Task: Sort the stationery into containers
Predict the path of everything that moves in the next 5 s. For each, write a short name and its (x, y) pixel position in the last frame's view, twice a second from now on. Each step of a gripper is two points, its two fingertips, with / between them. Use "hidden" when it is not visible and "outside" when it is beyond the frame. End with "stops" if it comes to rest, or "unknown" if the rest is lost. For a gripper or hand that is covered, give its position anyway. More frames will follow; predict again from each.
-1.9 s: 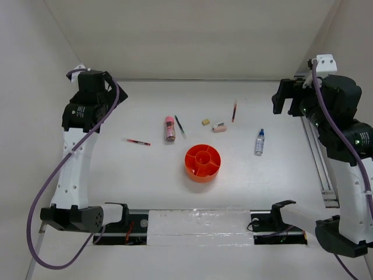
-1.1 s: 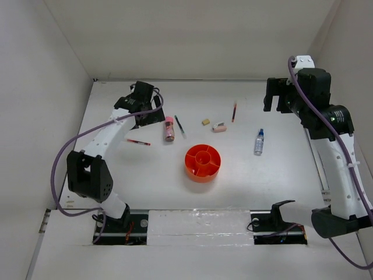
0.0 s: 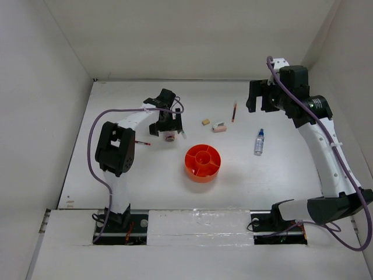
pink-capped tube: (170, 129) (167, 129) (176, 114) (186, 100) (195, 88) (202, 98) (208, 108) (210, 122) (206, 135) (203, 147) (203, 151)
robot's left gripper: (159, 135)/(178, 133) (162, 138)/(171, 138) (161, 128)/(170, 127) (180, 98)/(188, 98) (193, 105)/(197, 108) (195, 111)/(198, 113) (187, 109)/(199, 112) (148, 109)/(165, 100) (146, 115)/(163, 104) stops
robot's right gripper: (248, 103)/(270, 101) (247, 102)/(269, 99) (249, 97)/(271, 96) (227, 91)/(241, 91) (194, 90)/(206, 87) (186, 84)/(192, 83) (197, 94)/(202, 92) (201, 117)/(207, 111) (197, 130)/(203, 124) (193, 139)/(199, 132) (194, 141)/(199, 135)

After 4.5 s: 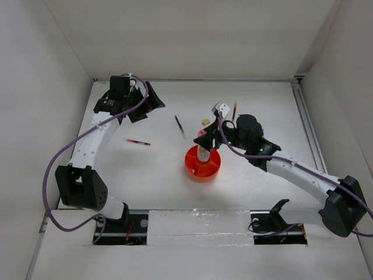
pink-capped tube: (203, 147) (203, 151) (203, 156) (203, 159) stops
clear bottle with blue cap: hidden hidden hidden (259, 142) (259, 142) (259, 142) (259, 142) (254, 136) (235, 111) (205, 100) (182, 101)
robot's left gripper: (147, 115)/(164, 105) (149, 116)/(166, 106) (151, 117)/(167, 107) (152, 116)/(168, 107) (154, 112)/(171, 103) (152, 113)/(170, 104) (153, 114)/(170, 106) (153, 114)/(170, 106) (159, 97)/(175, 89) (179, 94)/(188, 88) (180, 94)/(186, 91)
robot's right gripper: (193, 139)/(199, 132) (194, 141)/(199, 135) (194, 145)/(200, 138) (194, 142)/(207, 129) (236, 109)/(257, 110) (251, 143)/(270, 147) (252, 149)/(268, 153) (254, 149)/(260, 150) (244, 130)/(251, 131) (198, 113)/(203, 111) (181, 116)/(185, 114)

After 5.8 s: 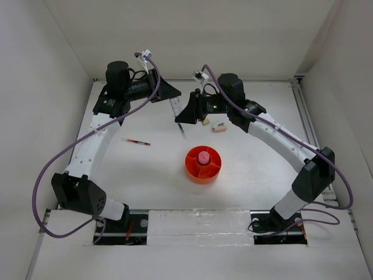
clear bottle with blue cap: (175, 104) (174, 121) (184, 131) (187, 132) (189, 135) (192, 140) (194, 145) (195, 148) stops
robot's left gripper: (178, 93)/(180, 92) (175, 107)/(178, 107) (191, 119)/(194, 120) (191, 121)/(194, 122) (188, 120)/(192, 121) (196, 129)/(200, 130) (195, 130)/(199, 131) (196, 132)/(200, 133) (197, 135)/(203, 137) (189, 133)/(210, 139) (182, 103)/(204, 103)
robot's right gripper: (175, 120)/(178, 117) (188, 124)/(198, 116) (215, 125)/(227, 113) (220, 129)/(232, 116) (220, 128)/(232, 115) (218, 129)/(230, 117) (217, 129)/(229, 117) (217, 132)/(228, 119) (218, 134)/(229, 121) (218, 130)/(230, 118) (230, 103)/(249, 102)

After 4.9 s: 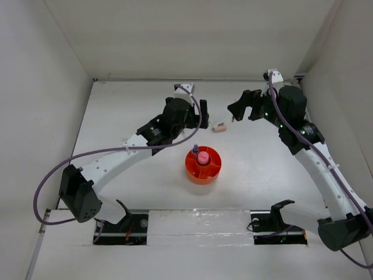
small yellow eraser: (206, 122) (206, 122) (206, 122) (206, 122) hidden hidden hidden hidden hidden (207, 98) (204, 104)
robot's left gripper: (185, 112)/(207, 114) (188, 96)/(208, 98) (190, 108)/(207, 114) (196, 113)/(209, 119) (200, 118)/(209, 122) (201, 119)/(209, 123) (200, 120)/(206, 123) (201, 121)/(203, 122) (193, 111)/(196, 112) (202, 85)/(205, 86) (200, 107)/(203, 109)
robot's right gripper: (228, 106)/(246, 102) (243, 108)/(264, 112) (241, 118)/(260, 120) (241, 130)/(260, 130) (242, 130)/(261, 131) (242, 132)/(261, 132) (242, 136)/(261, 136) (243, 137)/(261, 136) (243, 128)/(261, 130) (235, 99)/(249, 103) (209, 102)/(221, 105)

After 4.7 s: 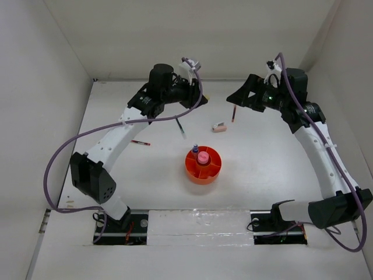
small yellow eraser: (207, 98) (202, 108) hidden hidden hidden hidden (221, 142) (215, 150) (214, 158) (214, 163) (214, 163)
robot's left gripper: (204, 98)/(207, 99) (200, 106)/(202, 109) (198, 109)/(200, 111) (196, 108)/(199, 110) (189, 101)/(204, 114) (174, 107)/(194, 113) (164, 104)/(186, 101) (165, 103)/(186, 99) (164, 102)/(186, 99) (180, 96)/(200, 98) (203, 107)/(218, 115)
robot's right gripper: (228, 98)/(241, 102) (201, 104)/(212, 107) (195, 105)/(200, 107) (196, 105)/(197, 106) (194, 104)/(195, 105) (220, 107)/(222, 106) (221, 136)/(222, 134) (213, 147)/(214, 146) (206, 154)/(215, 146) (212, 130)/(228, 123) (240, 120)/(261, 122)

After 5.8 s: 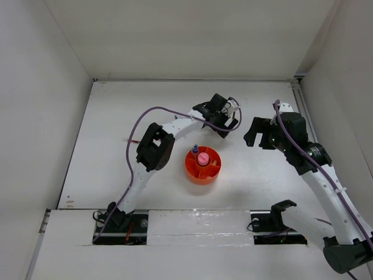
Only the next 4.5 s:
pink mini stapler: hidden hidden hidden hidden (216, 86) (207, 91) (207, 91) (205, 92) hidden (212, 96)
robot's left gripper: (214, 123)/(227, 135) (215, 125)/(225, 134) (219, 127)/(223, 131) (212, 97)/(216, 100) (212, 90)/(217, 93) (205, 92)/(210, 95) (204, 92)/(210, 95) (199, 92)/(209, 98) (194, 95)/(213, 107) (173, 96)/(197, 104)
robot's right gripper: (245, 136)/(265, 137) (247, 137)/(267, 138) (247, 137)/(268, 138) (249, 106)/(267, 108) (219, 86)/(229, 89) (204, 85)/(213, 88) (205, 83)/(208, 84) (201, 86)/(204, 87) (205, 87)/(207, 88) (212, 88)/(215, 88)

